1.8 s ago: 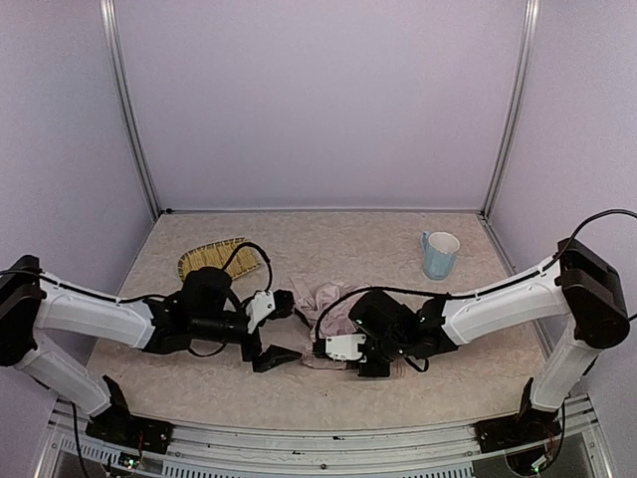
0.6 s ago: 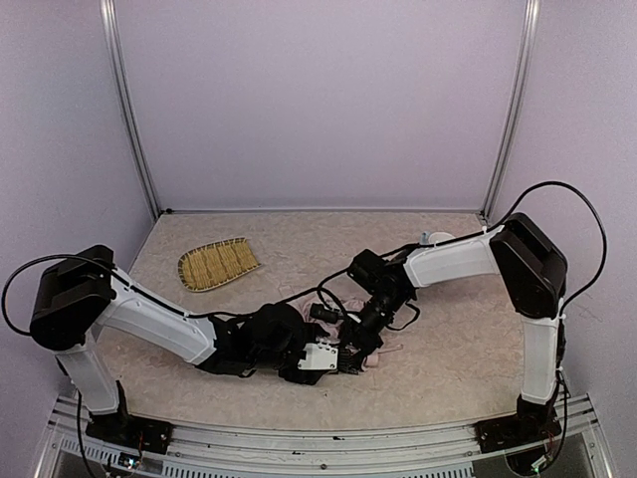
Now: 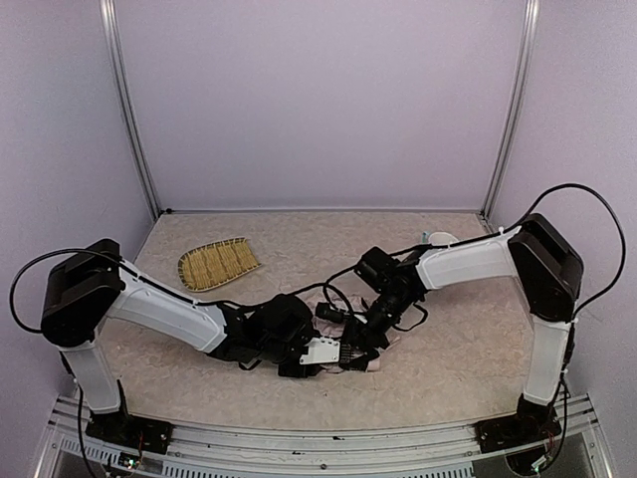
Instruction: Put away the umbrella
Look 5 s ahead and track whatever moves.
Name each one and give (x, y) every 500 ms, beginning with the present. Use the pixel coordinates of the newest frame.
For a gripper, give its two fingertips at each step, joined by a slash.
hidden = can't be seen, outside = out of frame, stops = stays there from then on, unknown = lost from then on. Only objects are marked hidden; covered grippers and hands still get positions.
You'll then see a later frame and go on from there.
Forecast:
pink and black folding umbrella: (339, 338) (348, 333) (350, 329) (348, 331) (343, 329) (333, 329) (333, 339) (337, 342) (337, 344) (334, 345) (332, 346)
robot's left gripper: (323, 347)/(322, 366) (333, 351)/(334, 366) (334, 350)/(335, 359) (333, 352)/(333, 360) (331, 347)/(329, 363) (296, 317)/(302, 350) (312, 332)/(308, 377) (324, 342)/(319, 370) (323, 348)/(322, 362) (317, 349)/(316, 362) (313, 351)/(312, 363)
robot's right gripper: (343, 367)/(342, 355) (370, 333)/(376, 307) (357, 366)/(360, 325) (354, 357)/(354, 323) (349, 349)/(348, 334) (349, 357)/(349, 343) (352, 365)/(352, 356) (347, 368)/(346, 362) (353, 365)/(351, 345) (366, 357)/(370, 326) (353, 367)/(355, 336)

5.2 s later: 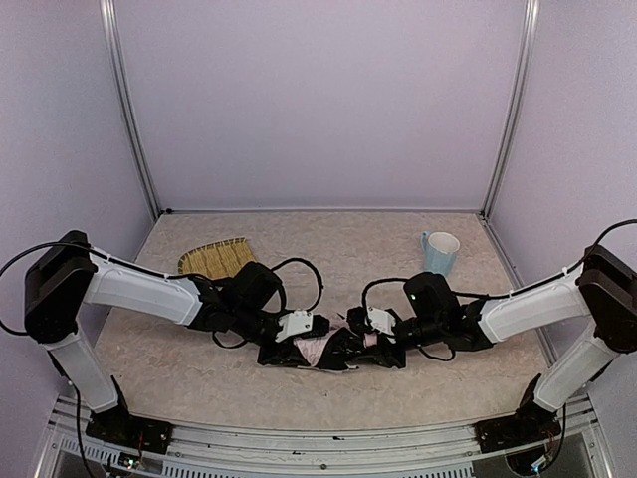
pink and black folding umbrella: (331, 347) (330, 309) (331, 265) (330, 257) (328, 240) (328, 207) (333, 202) (337, 201) (337, 198) (336, 203) (340, 202)
robot's left gripper: (312, 351)/(311, 363) (300, 289)/(307, 335) (243, 226)/(264, 266) (254, 248)/(276, 287) (282, 279)/(282, 279) (342, 275)/(356, 289) (372, 305)/(386, 365) (296, 268)/(314, 346) (278, 222)/(325, 268) (254, 222)/(288, 278) (293, 249)/(293, 249)
robot's right gripper: (352, 358)/(353, 341) (354, 329)/(356, 319) (365, 258)/(369, 247) (363, 258)/(364, 246) (361, 244)/(365, 234) (358, 209)/(365, 202) (360, 197)/(366, 190) (375, 184)/(381, 177) (374, 191)/(379, 184) (375, 193)/(381, 186) (376, 197)/(381, 190)

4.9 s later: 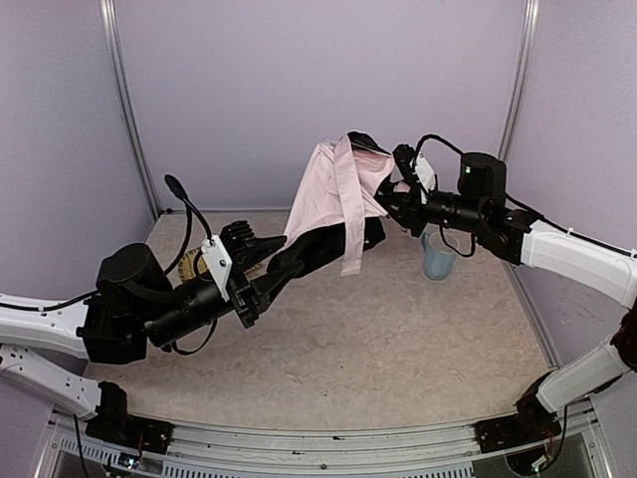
pink and black folding umbrella: (339, 203) (342, 199) (351, 193) (363, 185) (369, 189) (371, 192) (371, 171) (370, 167) (376, 171) (375, 178) (358, 192)
robot's left gripper: (288, 239)/(302, 261) (325, 252)/(325, 252) (397, 277)/(409, 304) (335, 278)/(347, 353) (292, 210)/(318, 248) (306, 204)/(306, 204) (335, 248)/(335, 248) (381, 276)/(386, 284) (323, 302)/(337, 358) (341, 188)/(359, 219) (345, 188)/(370, 218)
robot's right gripper: (376, 196)/(381, 189) (371, 199)/(376, 192) (367, 192)/(372, 187) (386, 182)/(390, 176) (387, 189)/(388, 182) (385, 190)/(386, 183) (386, 168)/(389, 164) (384, 168)/(386, 163) (402, 165)/(407, 159) (402, 173)/(408, 166) (381, 184)/(385, 175)

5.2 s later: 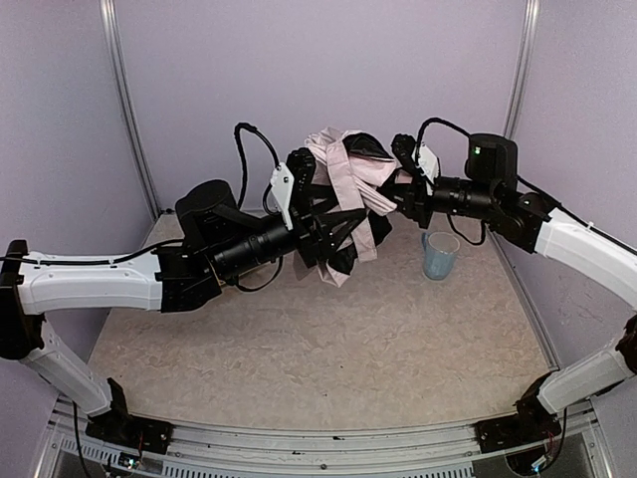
pink and black folding umbrella: (351, 196) (352, 188) (355, 209) (348, 247) (320, 312) (315, 349) (315, 358) (317, 361) (314, 361) (314, 359) (326, 357)
robot's left gripper: (351, 191)/(366, 210) (353, 246)/(353, 246) (313, 278)/(313, 278) (307, 283)/(307, 283) (311, 301)/(311, 301) (304, 320)/(304, 320) (297, 312)/(298, 318) (250, 236)/(271, 263) (286, 247)/(302, 279) (293, 355)/(295, 400) (303, 370)/(304, 383)
robot's right gripper: (374, 188)/(379, 178) (387, 176)/(392, 167) (397, 179)/(399, 169) (389, 236)/(386, 224) (355, 334)/(351, 322) (347, 375)/(344, 363) (347, 381)/(345, 371) (347, 386)/(345, 375) (344, 386)/(341, 377) (344, 384)/(342, 377) (350, 381)/(348, 370)

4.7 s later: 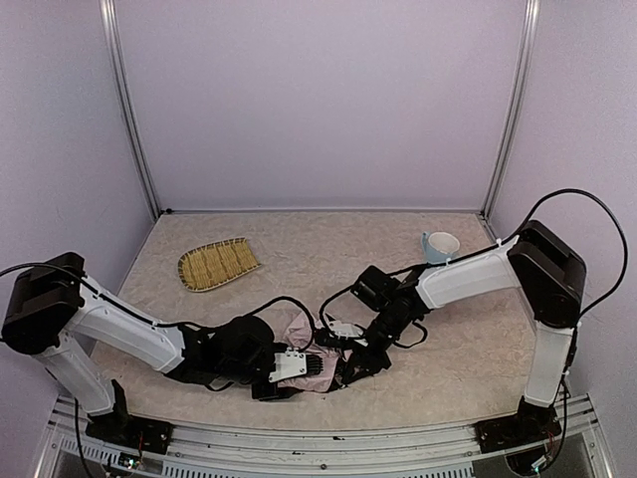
pink and black folding umbrella: (320, 358) (330, 355) (341, 352) (339, 352) (332, 350) (329, 350) (328, 357) (334, 358) (339, 357) stops
robot's left gripper: (299, 362)/(301, 389) (306, 372)/(307, 383) (323, 372)/(324, 380) (326, 375)/(326, 382) (307, 345)/(309, 384) (285, 332)/(295, 376) (313, 352)/(309, 391) (320, 363)/(315, 386) (332, 367)/(331, 375) (328, 374)/(328, 380) (329, 376)/(328, 381)
robot's right gripper: (345, 383)/(344, 376) (362, 378)/(365, 342) (353, 392)/(349, 344) (343, 374)/(341, 355) (344, 367)/(343, 361) (340, 372)/(340, 368) (339, 382)/(338, 379) (343, 382)/(339, 371) (360, 366)/(361, 344) (357, 381)/(357, 334) (352, 385)/(346, 345)

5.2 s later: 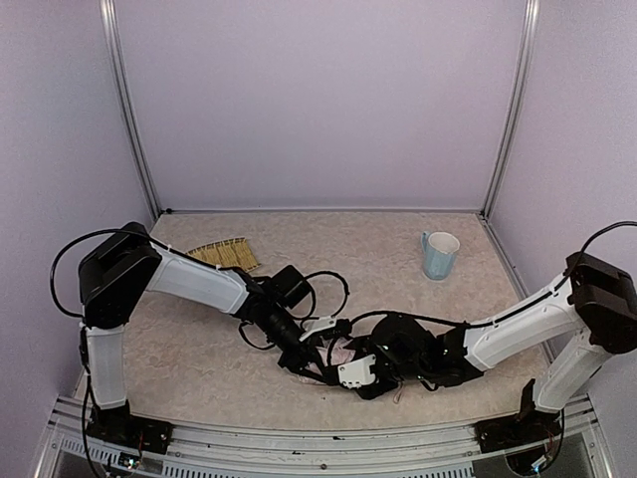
pink and black folding umbrella: (342, 358) (341, 360) (339, 353) (340, 318) (336, 265) (339, 253) (342, 241) (353, 266) (346, 312) (330, 359) (324, 376)
robot's left gripper: (329, 378)/(328, 383) (325, 376)/(323, 384) (298, 320)/(303, 361) (288, 283)/(299, 309) (320, 321)/(328, 349) (341, 291)/(351, 320) (335, 318)/(335, 318) (318, 301)/(318, 301) (334, 307)/(334, 307) (321, 344)/(321, 344) (336, 338)/(336, 338)
robot's right gripper: (350, 383)/(346, 350) (347, 376)/(345, 355) (349, 370)/(348, 352) (360, 327)/(363, 310) (351, 267)/(355, 251) (346, 253)/(349, 238) (360, 242)/(363, 228) (372, 277)/(372, 264) (367, 329)/(364, 317) (346, 379)/(343, 368) (346, 392)/(342, 382)

